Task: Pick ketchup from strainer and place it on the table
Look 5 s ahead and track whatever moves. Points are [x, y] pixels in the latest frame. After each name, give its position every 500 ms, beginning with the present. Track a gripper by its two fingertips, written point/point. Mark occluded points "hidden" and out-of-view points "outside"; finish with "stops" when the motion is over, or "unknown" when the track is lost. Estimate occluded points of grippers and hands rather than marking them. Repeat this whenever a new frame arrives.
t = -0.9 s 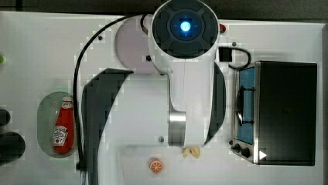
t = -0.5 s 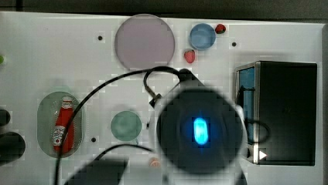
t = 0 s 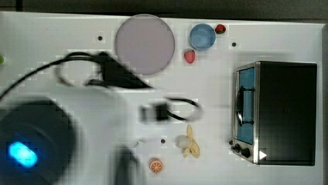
red ketchup bottle: hidden [64, 127] [64, 127] [64, 127] [63, 127] [61, 126] [59, 125] [40, 132] [39, 122] [87, 97] [136, 86]
gripper: [141, 119]/[108, 94] [75, 120]/[45, 112] [49, 130]/[19, 128] [66, 125]/[41, 125] [75, 127]/[52, 127] [74, 127]/[54, 126] [68, 128]/[52, 126] [45, 138]/[27, 134] [39, 126]/[19, 123] [87, 95]/[66, 89] [155, 85]/[136, 80]

